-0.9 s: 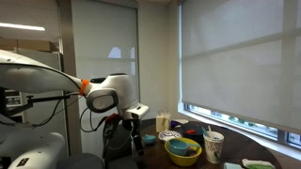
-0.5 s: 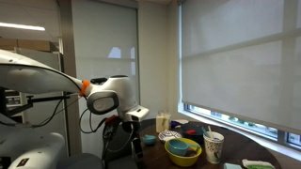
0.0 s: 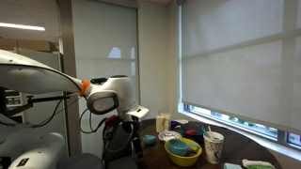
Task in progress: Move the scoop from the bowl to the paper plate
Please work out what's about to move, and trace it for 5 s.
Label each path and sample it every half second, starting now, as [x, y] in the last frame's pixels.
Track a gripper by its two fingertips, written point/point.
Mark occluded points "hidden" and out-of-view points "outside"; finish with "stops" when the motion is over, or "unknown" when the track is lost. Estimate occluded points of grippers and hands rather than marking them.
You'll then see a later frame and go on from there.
teal measuring scoop: [180, 147] [180, 147] [180, 147] [180, 147] [180, 147] [180, 147] [181, 147] [180, 147] [180, 147] [181, 147] [184, 135]
gripper: [141, 156]/[138, 144] [145, 152]/[142, 140] [164, 130]/[160, 120] [169, 133]/[165, 122] [167, 142]/[167, 131] [168, 146]/[170, 137] [169, 151]/[172, 143] [172, 148]/[174, 145] [177, 153]/[181, 142] [184, 152]/[186, 147] [185, 145]/[185, 144]

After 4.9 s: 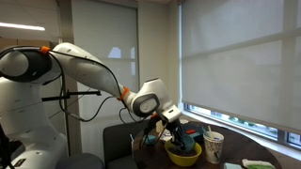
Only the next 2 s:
teal measuring scoop: [185, 143] [180, 116] [164, 108] [167, 117] [169, 126]
gripper: [184, 149]/[184, 148] [182, 121]/[182, 120] [166, 113]/[166, 112] [167, 128]/[167, 127] [171, 132]/[170, 131]

